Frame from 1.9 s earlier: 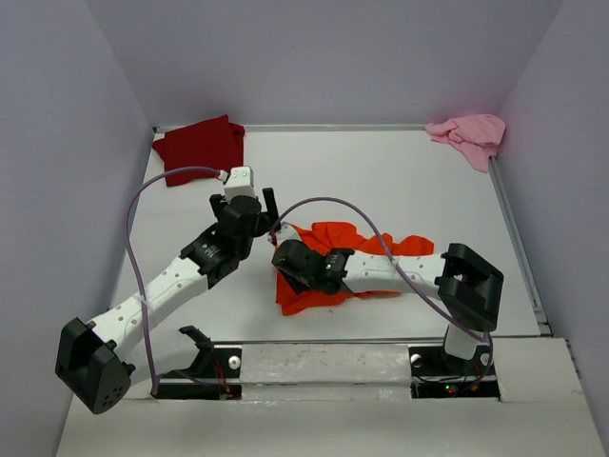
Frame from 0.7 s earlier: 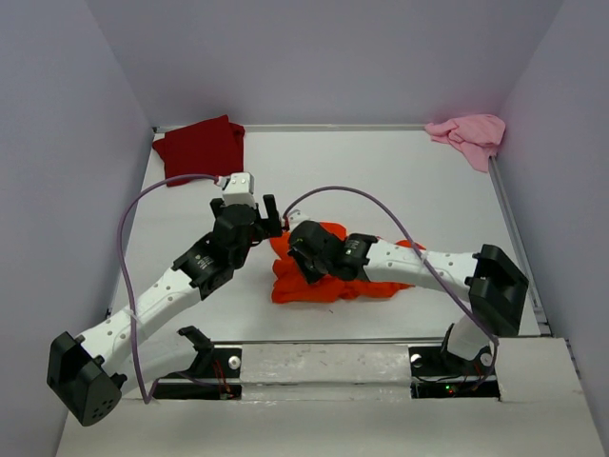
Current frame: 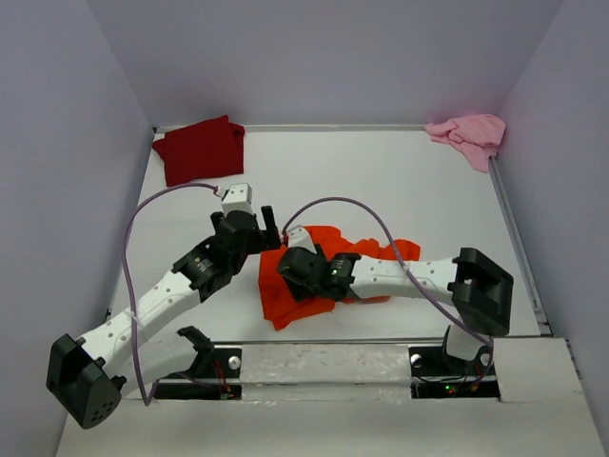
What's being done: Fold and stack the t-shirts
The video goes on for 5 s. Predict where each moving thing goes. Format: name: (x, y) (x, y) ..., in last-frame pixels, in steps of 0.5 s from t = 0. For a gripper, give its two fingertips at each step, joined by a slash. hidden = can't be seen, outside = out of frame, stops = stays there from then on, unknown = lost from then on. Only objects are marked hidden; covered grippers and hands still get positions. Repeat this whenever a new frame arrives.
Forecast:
orange t-shirt: (329, 271) (329, 271) (329, 271) (329, 271) (329, 271) (330, 270) (330, 267) (324, 263) stops
robot's left gripper: (244, 232)/(276, 229) (273, 257)/(300, 252) (279, 274)/(306, 269) (278, 280)/(305, 276) (285, 280)/(303, 279) (298, 275)/(298, 275) (289, 233)/(289, 233) (278, 247)/(278, 247) (278, 247)/(278, 247) (276, 249)/(276, 249) (271, 250)/(271, 250)
robot's right gripper: (297, 285)/(317, 274) (339, 245)/(361, 239) (350, 236)/(372, 231) (350, 236)/(372, 231) (353, 244)/(374, 238) (352, 247)/(373, 241) (335, 250)/(355, 240) (312, 277)/(327, 265) (315, 274)/(317, 273) (327, 265)/(328, 265) (334, 264)/(334, 264)

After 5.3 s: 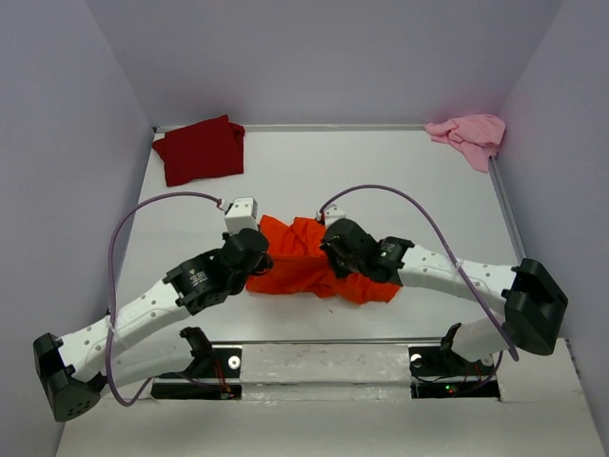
orange t-shirt: (320, 261) (317, 260) (317, 259) (322, 259) (334, 257) (352, 254) (355, 250) (347, 245) (342, 263) (334, 270) (328, 265)
robot's left gripper: (262, 245)/(262, 245) (253, 243)/(253, 243) (247, 241)/(247, 241) (246, 241)/(246, 241) (246, 241)/(246, 241) (243, 235)/(243, 235) (208, 231)/(208, 231) (211, 210)/(211, 210) (190, 206)/(190, 206) (199, 171)/(199, 171) (256, 196)/(256, 196)
robot's right gripper: (333, 262)/(333, 262) (337, 262)/(345, 258) (352, 266)/(352, 266) (380, 241)/(380, 241) (423, 228)/(423, 228) (462, 209)/(462, 209) (468, 193)/(468, 193) (458, 190)/(458, 190) (480, 216)/(480, 216) (442, 172)/(442, 172) (396, 202)/(410, 202)

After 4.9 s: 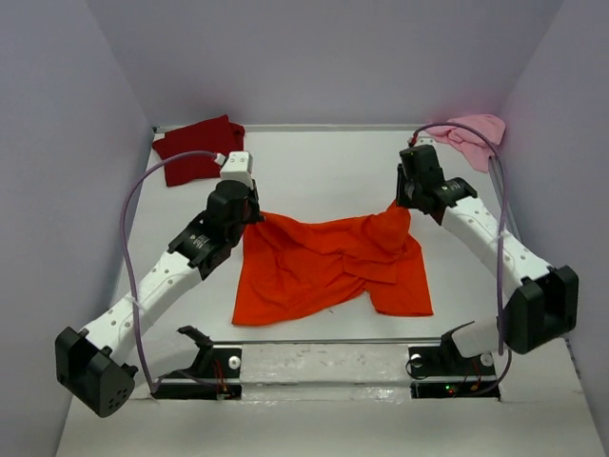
orange t-shirt: (328, 266) (328, 265) (329, 264) (329, 264) (329, 264) (329, 264) (328, 263) (322, 257) (319, 236) (351, 243) (329, 242)
robot's left gripper: (255, 197)/(255, 197) (252, 193)/(252, 193) (253, 194)/(253, 194) (252, 197)/(252, 197) (251, 196)/(251, 196) (251, 196)/(251, 196) (249, 196)/(249, 196) (223, 181)/(223, 181) (171, 163)/(171, 163) (154, 157)/(154, 157) (245, 138)/(245, 138)
robot's right gripper: (404, 196)/(414, 196) (394, 221)/(408, 222) (381, 277)/(394, 279) (385, 279)/(399, 283) (386, 278)/(396, 281) (391, 277)/(391, 277) (390, 259)/(390, 259) (418, 194)/(418, 194) (485, 160)/(485, 160) (552, 143)/(552, 143) (432, 121)/(432, 121)

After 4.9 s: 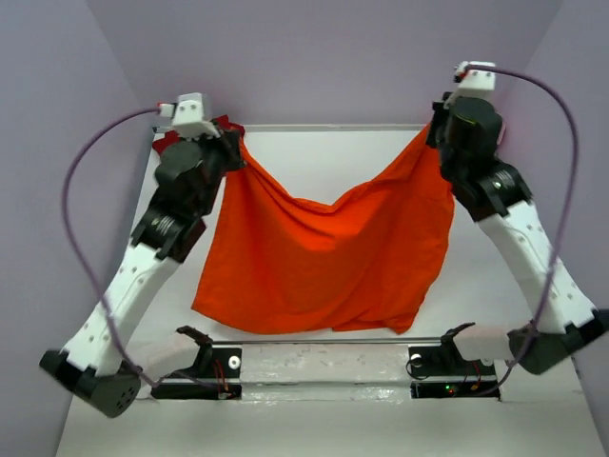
orange t-shirt: (330, 252) (330, 204) (342, 189) (352, 242) (335, 239) (331, 235) (330, 225) (341, 202) (344, 207) (352, 219) (348, 221)
robot's left gripper: (235, 130)/(235, 130) (233, 125)/(233, 125) (153, 172)/(153, 172) (192, 87)/(192, 87) (230, 137)/(230, 137) (237, 147)/(237, 147) (233, 128)/(233, 128) (247, 107)/(247, 107) (142, 133)/(142, 133) (222, 97)/(222, 97) (236, 158)/(236, 158)
robot's right gripper: (442, 113)/(442, 113) (431, 111)/(431, 111) (550, 179)/(550, 179) (542, 52)/(542, 52) (428, 135)/(428, 135) (409, 151)/(409, 151) (415, 136)/(415, 136) (445, 120)/(445, 120) (544, 128)/(544, 128) (481, 56)/(481, 56) (409, 138)/(409, 138)

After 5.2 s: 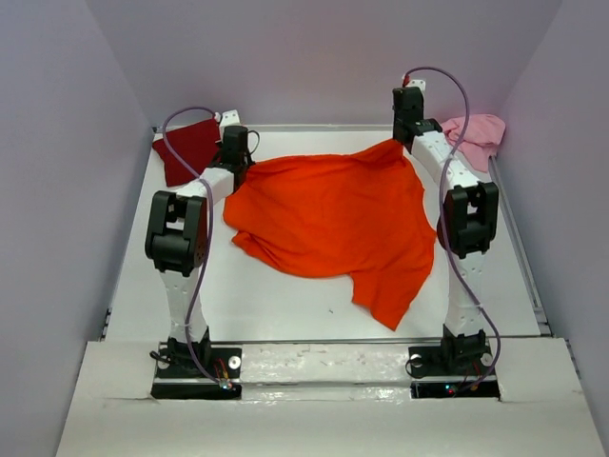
orange t-shirt: (341, 220) (333, 205) (345, 199) (356, 193) (350, 201) (332, 219) (338, 206) (350, 203) (335, 198) (327, 198) (352, 218)
robot's left gripper: (241, 157)/(241, 157) (237, 110)/(237, 110) (164, 138)/(164, 138) (186, 71)/(186, 71) (222, 114)/(222, 114) (241, 137)/(241, 137) (264, 97)/(264, 97) (336, 91)/(336, 91) (261, 117)/(261, 117) (197, 113)/(197, 113) (199, 138)/(199, 138)
robot's right gripper: (411, 132)/(411, 132) (427, 122)/(427, 122) (519, 127)/(519, 127) (559, 27)/(559, 27) (421, 89)/(421, 89) (411, 133)/(411, 133) (418, 126)/(418, 126) (420, 122)/(420, 122) (422, 124)/(422, 124) (472, 125)/(472, 125) (536, 124)/(536, 124)

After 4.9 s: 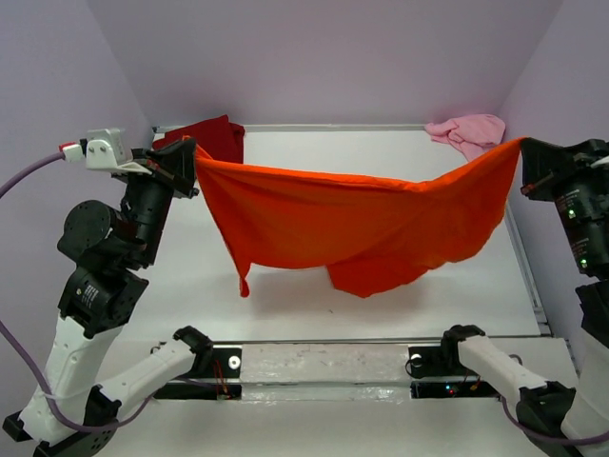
orange t-shirt: (355, 219) (340, 212) (303, 211) (349, 210) (357, 222) (335, 244) (324, 190) (348, 192) (346, 222) (331, 232) (322, 235)
robot's left gripper: (196, 135)/(196, 135) (174, 127)/(174, 127) (156, 135)/(156, 135) (216, 133)/(216, 133) (188, 171)/(188, 171) (210, 165)/(210, 165) (242, 124)/(242, 124) (169, 162)/(169, 162) (189, 94)/(189, 94) (235, 124)/(235, 124) (242, 147)/(242, 147)
robot's right gripper: (524, 133)/(524, 133) (517, 76)/(517, 76) (493, 116)/(493, 116) (530, 124)/(530, 124) (488, 164)/(488, 164) (464, 152)/(464, 152) (409, 109)/(409, 109) (528, 156)/(528, 156) (528, 39)/(528, 39) (408, 127)/(408, 127) (408, 143)/(408, 143)

